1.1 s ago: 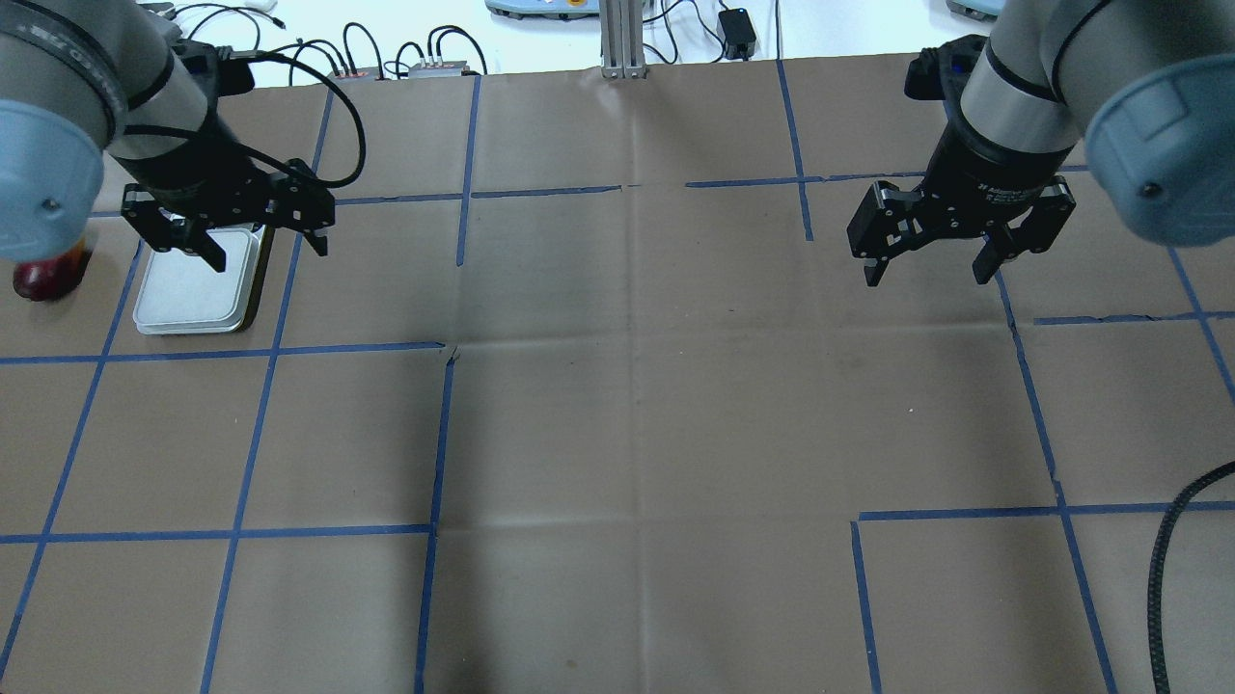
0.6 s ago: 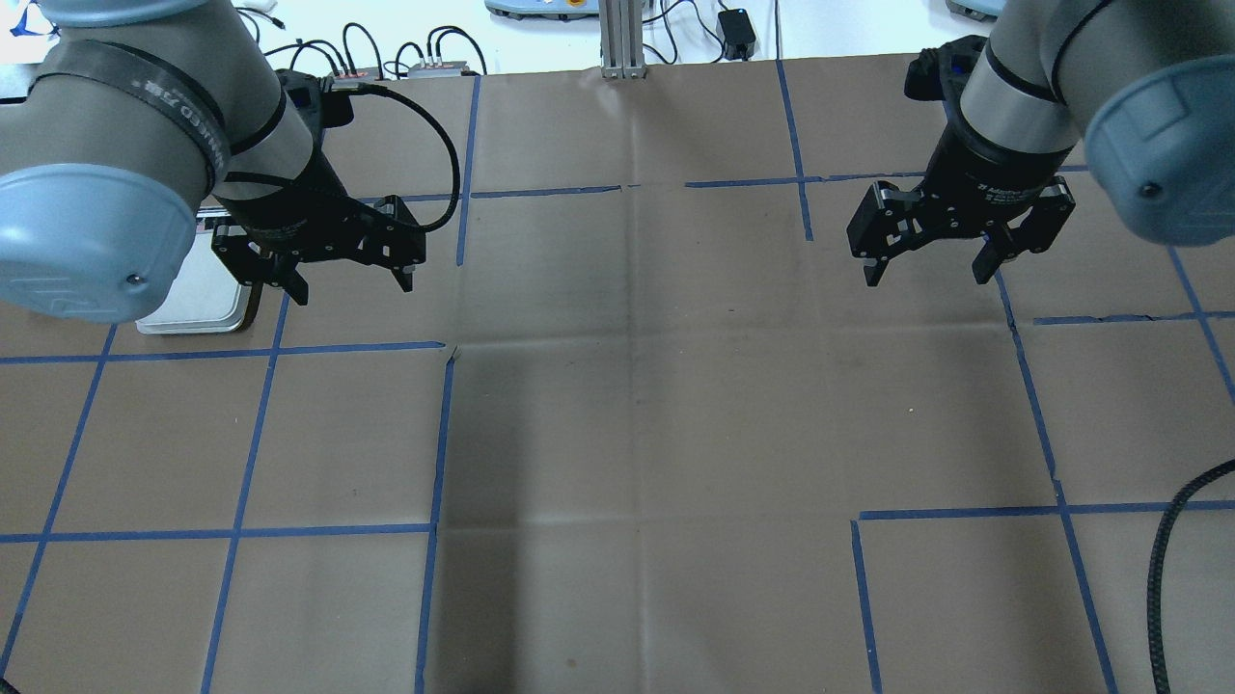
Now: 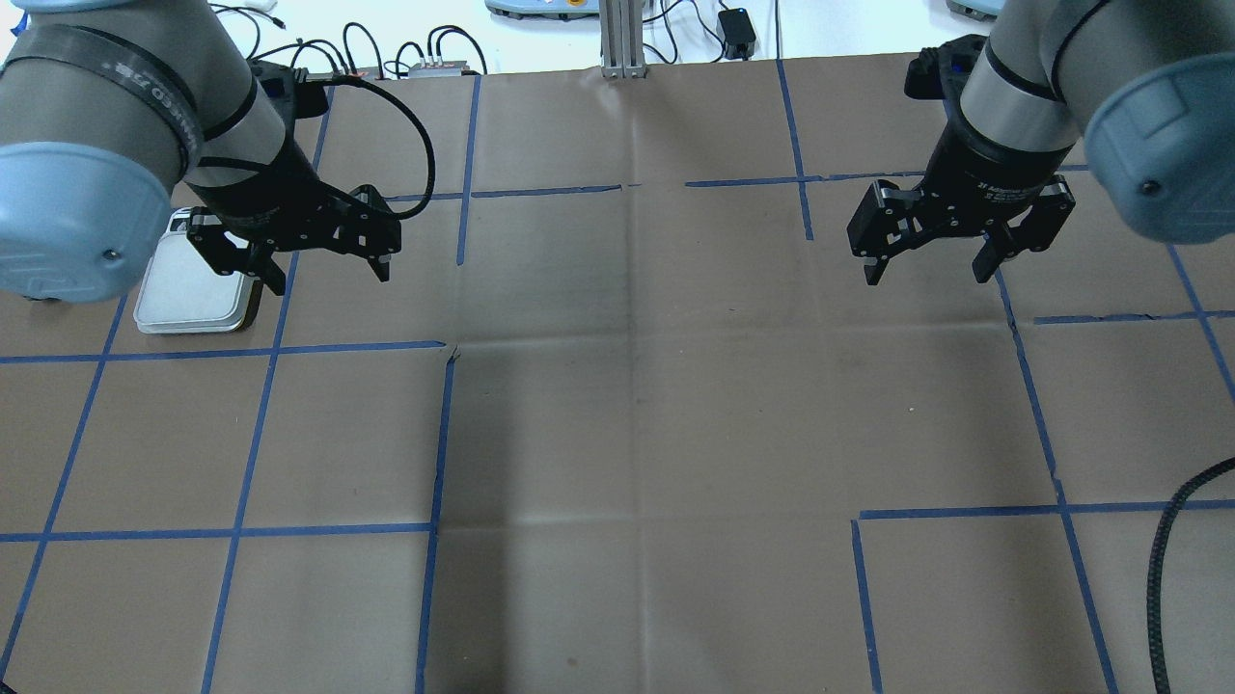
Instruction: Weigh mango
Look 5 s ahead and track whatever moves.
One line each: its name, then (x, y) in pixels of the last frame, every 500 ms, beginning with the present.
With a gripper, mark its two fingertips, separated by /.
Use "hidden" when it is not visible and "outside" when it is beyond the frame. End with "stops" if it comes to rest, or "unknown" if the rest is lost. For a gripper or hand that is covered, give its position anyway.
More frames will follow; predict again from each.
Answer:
red and yellow mango: (52, 260) (52, 260) (52, 260) (52, 260) (52, 260) (59, 255) (99, 245) (151, 250) (181, 256) stops
robot's left gripper: (285, 284)/(379, 272) (145, 261)/(231, 252) (12, 199)/(86, 197) outside/(51, 222) (15, 261)/(71, 254) (34, 258)/(72, 253) (88, 250)/(127, 248) (149, 258)/(187, 259) (158, 244)/(212, 246) (144, 216)/(209, 216) (212, 225)/(296, 214)

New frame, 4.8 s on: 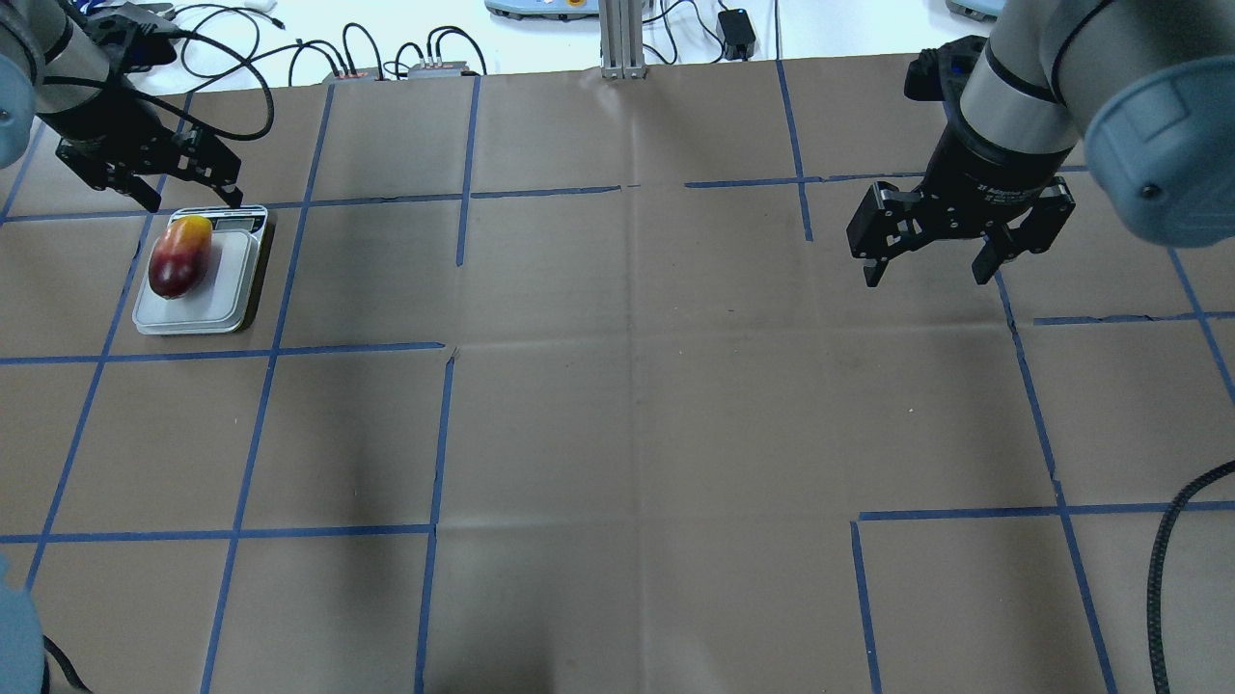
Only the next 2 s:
robot's left gripper: (166, 204)/(243, 199) (261, 251)/(350, 239) (288, 265)/(379, 257) (279, 276)/(371, 268) (281, 278)/(373, 268)

